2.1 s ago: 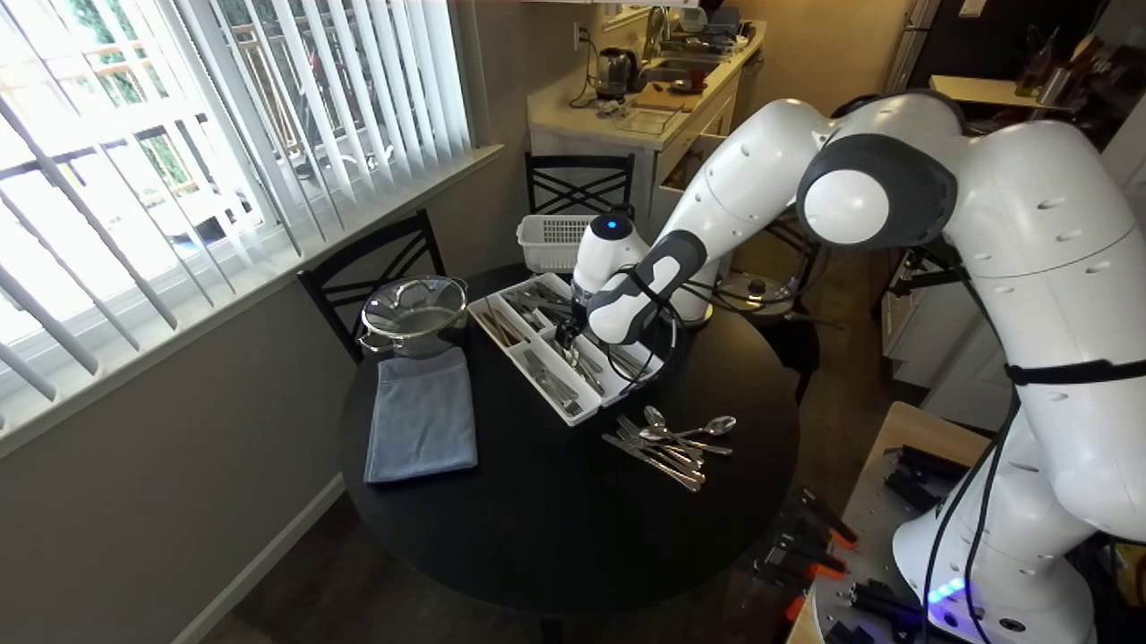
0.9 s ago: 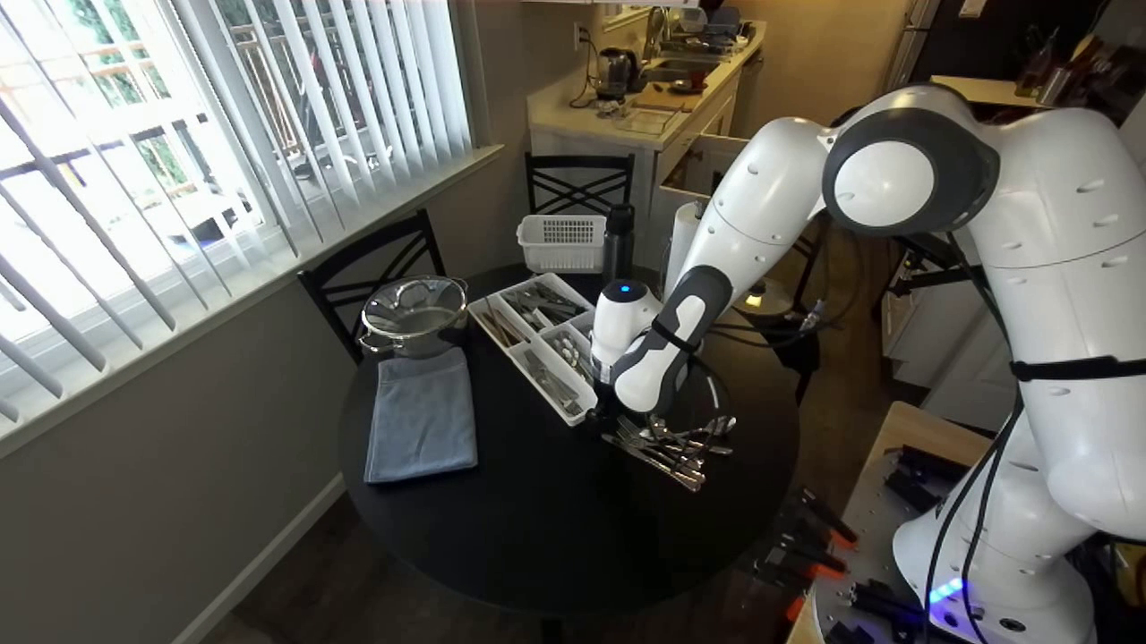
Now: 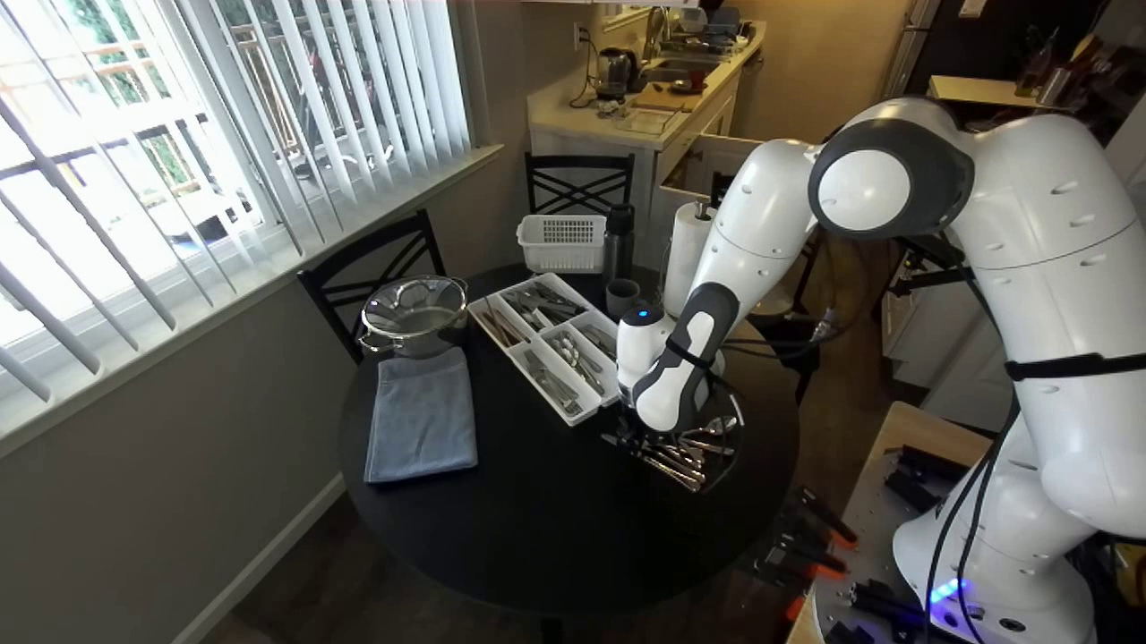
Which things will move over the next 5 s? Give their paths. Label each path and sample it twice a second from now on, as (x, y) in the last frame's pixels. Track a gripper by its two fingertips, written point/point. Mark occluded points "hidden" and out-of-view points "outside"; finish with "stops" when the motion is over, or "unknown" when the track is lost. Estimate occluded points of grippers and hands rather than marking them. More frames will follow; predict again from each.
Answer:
silver spoon: (684, 440) (686, 440) (686, 440) (686, 440) (686, 440) (686, 440) (683, 435) (677, 425) (657, 399) (630, 365) (600, 339)
gripper: (651, 441)/(630, 469) (653, 448)/(632, 476) (648, 439)/(626, 465) (660, 417)/(644, 446) (661, 414)/(648, 445) (673, 424)/(661, 451) (670, 430)/(663, 444) (668, 422)/(661, 435) (655, 380)/(646, 393) (636, 353)/(626, 364) (594, 307)/(581, 316)

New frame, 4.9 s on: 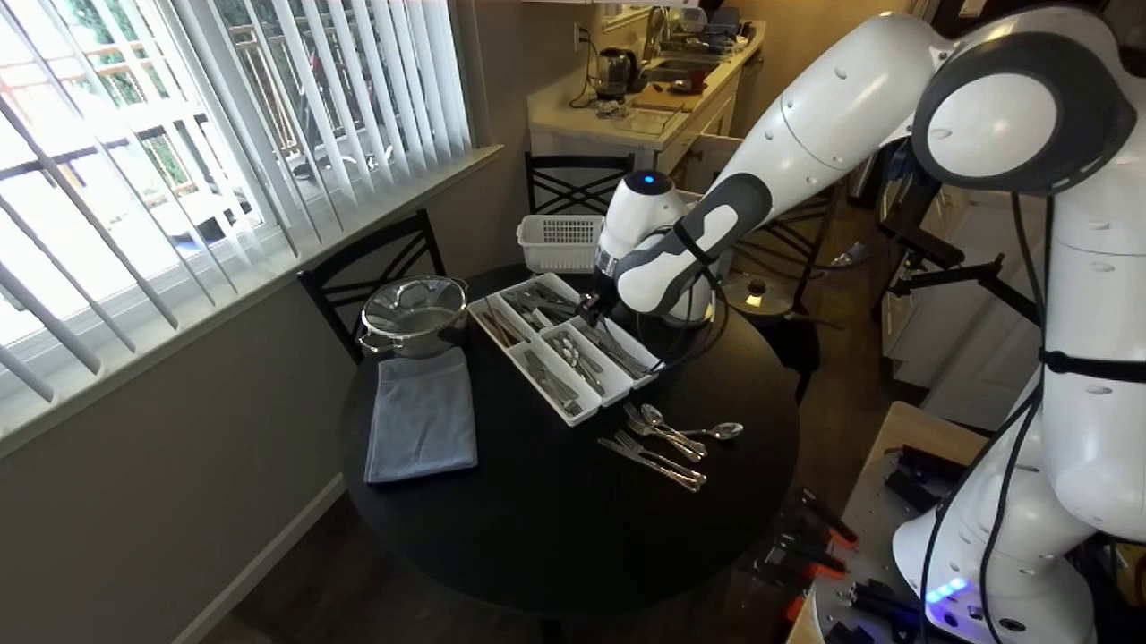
silver spoon: (611, 340) (579, 341) (578, 354) stops
gripper: (604, 315)/(592, 324) (576, 315)/(564, 322) (578, 329)/(565, 336) (589, 334)/(569, 345) (580, 310)/(550, 327) (607, 350)/(579, 371) (657, 414)/(630, 438) (668, 427)/(642, 452) (655, 433)/(630, 457) (657, 439)/(635, 461) (648, 439)/(639, 450)

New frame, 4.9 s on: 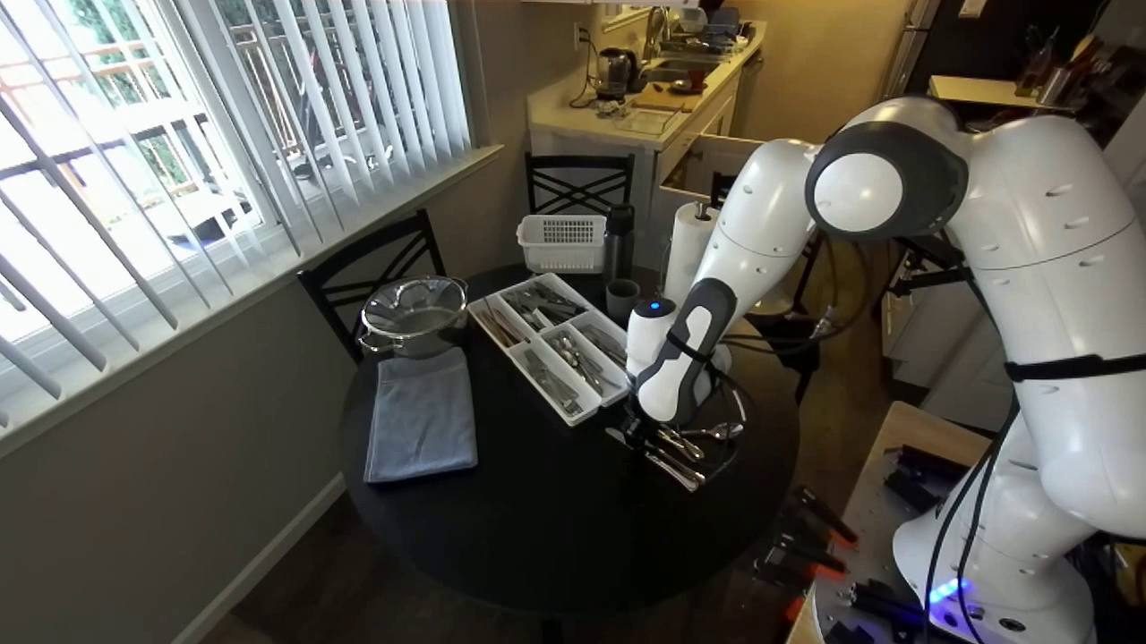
silver table knife: (652, 460) (655, 452) (652, 435) (652, 404) (657, 364) (640, 321) (631, 332) (622, 342) (616, 350) stops
silver table knife: (661, 456) (659, 450) (656, 433) (656, 402) (660, 362) (644, 319) (635, 330) (625, 341) (620, 348) stops
gripper: (651, 438)/(639, 453) (642, 441)/(641, 443) (634, 428)/(633, 428) (634, 397)/(633, 397) (644, 354)/(644, 355) (629, 312)/(629, 312) (611, 331)/(611, 332) (612, 340)/(611, 340) (607, 333)/(605, 335) (604, 328)/(589, 339) (598, 335)/(573, 356)

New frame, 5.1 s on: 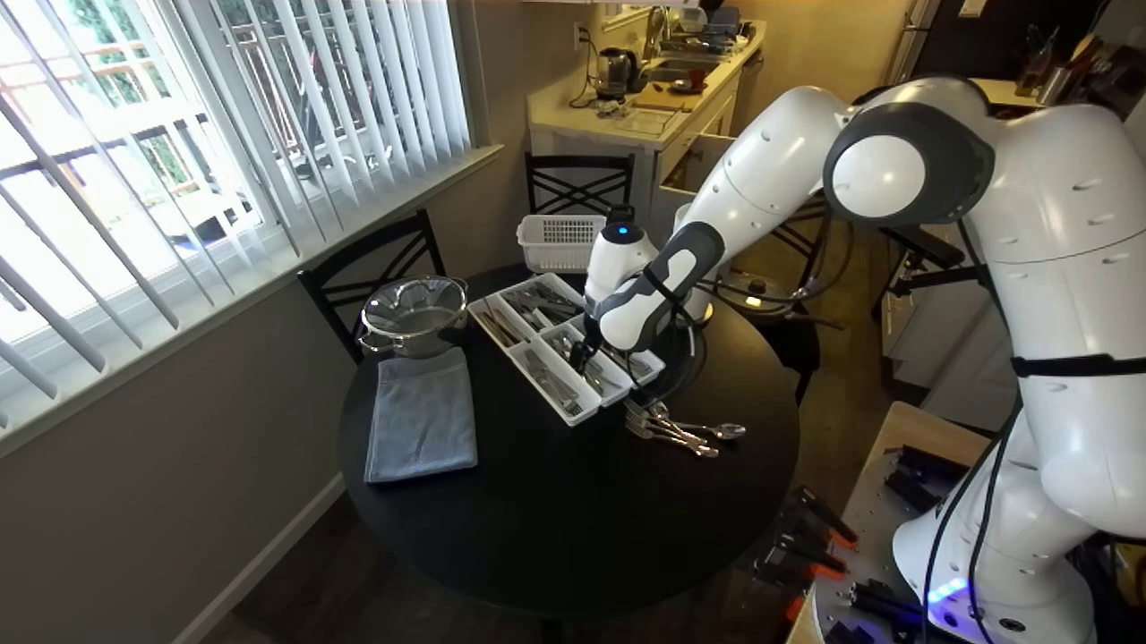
gripper: (606, 349)/(580, 371) (635, 394)/(614, 421) (643, 395)/(626, 423) (635, 398)/(621, 428) (641, 413)/(636, 446) (647, 418)/(645, 452) (651, 416)/(653, 449) (667, 407)/(668, 441) (660, 403)/(663, 438) (654, 419)/(655, 453) (656, 419)/(655, 452)

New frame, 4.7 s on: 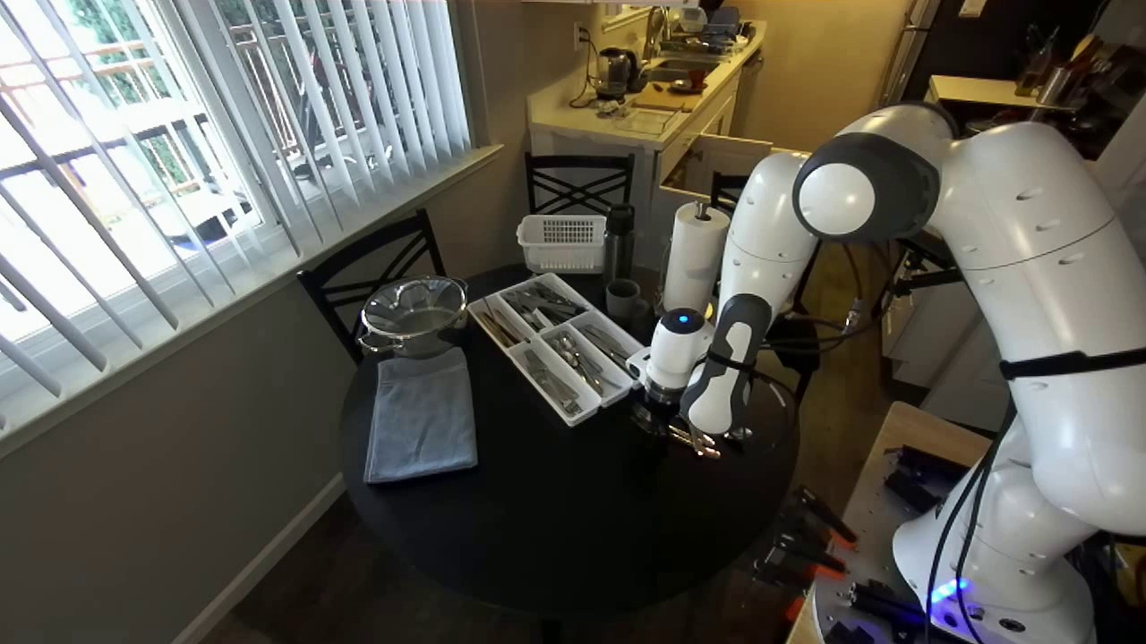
gripper: (655, 420)/(655, 453) (652, 416)/(651, 449) (666, 420)/(663, 453) (664, 425)/(662, 447) (661, 431)/(660, 439) (659, 433)/(658, 440) (660, 416)/(660, 423) (658, 406)/(658, 413) (659, 402)/(658, 423) (656, 411)/(657, 445) (666, 421)/(665, 442)

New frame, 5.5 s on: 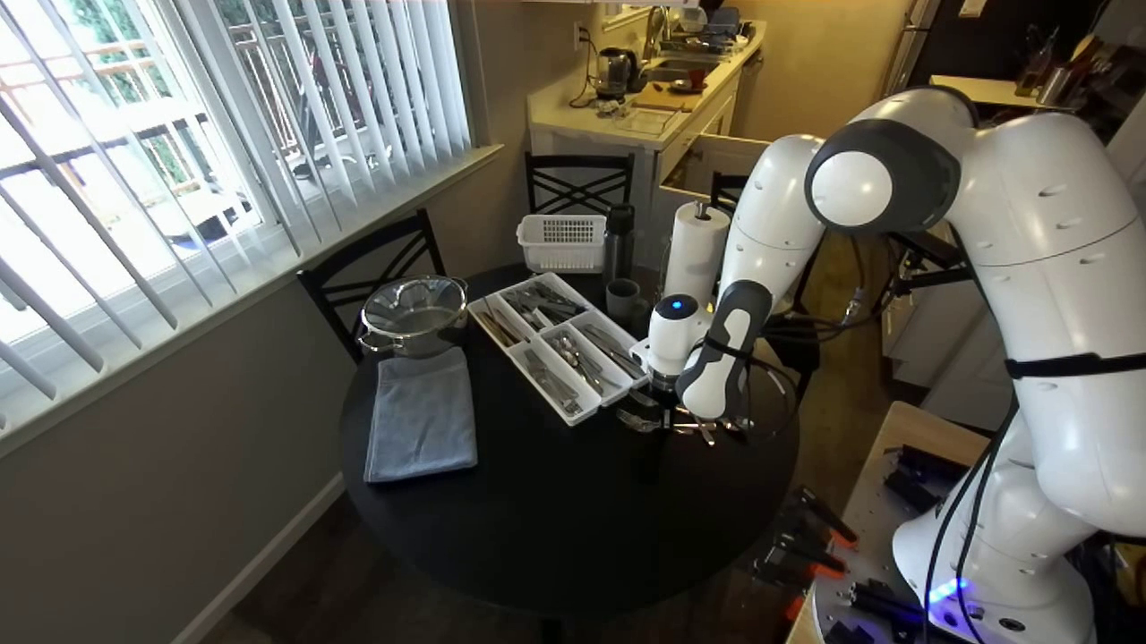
silver fork: (666, 426) (668, 416) (670, 397) (650, 395) (613, 388) (575, 379) (555, 383) stops
gripper: (664, 426)/(664, 432) (662, 418)/(662, 420) (664, 397)/(664, 400) (645, 393)/(644, 396) (594, 376)/(592, 378) (565, 368)/(562, 369) (547, 378)/(545, 379) (548, 379)/(541, 383) (550, 367)/(530, 380) (559, 364)/(536, 391) (613, 381)/(606, 415)

